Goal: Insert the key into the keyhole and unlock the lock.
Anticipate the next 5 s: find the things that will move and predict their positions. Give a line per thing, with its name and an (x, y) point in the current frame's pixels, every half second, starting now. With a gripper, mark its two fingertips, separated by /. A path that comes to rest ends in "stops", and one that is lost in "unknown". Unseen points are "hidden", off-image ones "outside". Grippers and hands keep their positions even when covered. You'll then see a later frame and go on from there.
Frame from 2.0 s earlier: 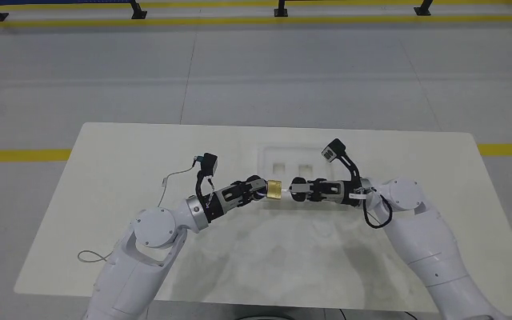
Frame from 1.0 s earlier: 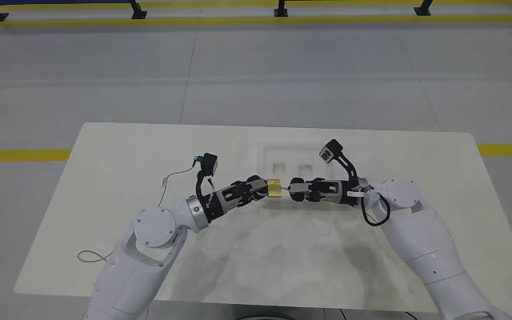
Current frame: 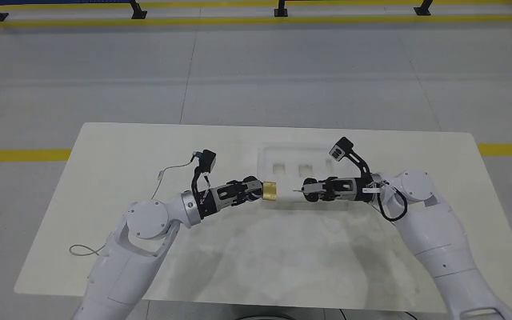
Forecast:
small silver key: (302, 190) (300, 194) (297, 194) (293, 194) (291, 194) (291, 194) (292, 194) (293, 194) (292, 194) stops
right gripper: (302, 188)/(302, 192) (300, 191)/(301, 195) (297, 192)/(298, 196) (293, 192)/(294, 196) (290, 191)/(291, 195) stops

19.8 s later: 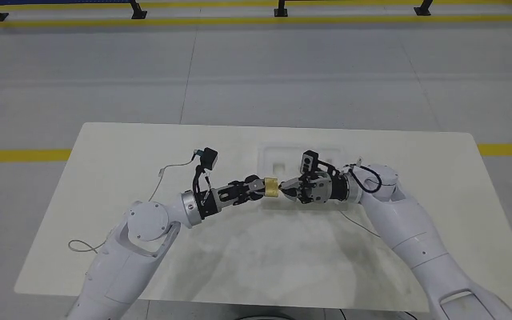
right gripper: (278, 186)/(279, 189) (278, 187)/(279, 190) (278, 187)/(279, 189) (278, 187)/(279, 189) (278, 186)/(279, 189) (278, 186)/(279, 189) (278, 186)/(279, 189) (278, 186)/(279, 189) (279, 185)/(279, 190) (280, 179)/(279, 196) (281, 174)/(278, 201)

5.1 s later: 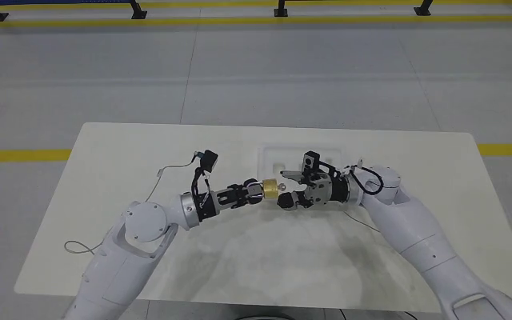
small silver key: (278, 187) (273, 184) (269, 181) (274, 186) (277, 194) (277, 194) (277, 193) (277, 192) (276, 191) (275, 189) (274, 187)
left gripper: (262, 188)/(262, 193) (258, 185)/(259, 190) (254, 181)/(255, 186) (258, 187)/(259, 192) (262, 194)/(262, 198) (262, 194)/(262, 198) (260, 193)/(261, 198) (259, 192)/(259, 197) (259, 191)/(259, 196) (258, 188)/(258, 194) (257, 186)/(257, 192)
right gripper: (281, 173)/(278, 202) (287, 168)/(282, 203) (293, 163)/(286, 204) (294, 169)/(289, 208) (283, 182)/(282, 202) (279, 191)/(280, 195) (279, 191)/(280, 195) (279, 190)/(280, 194) (279, 188)/(280, 194) (280, 183)/(279, 198) (280, 179)/(279, 201)

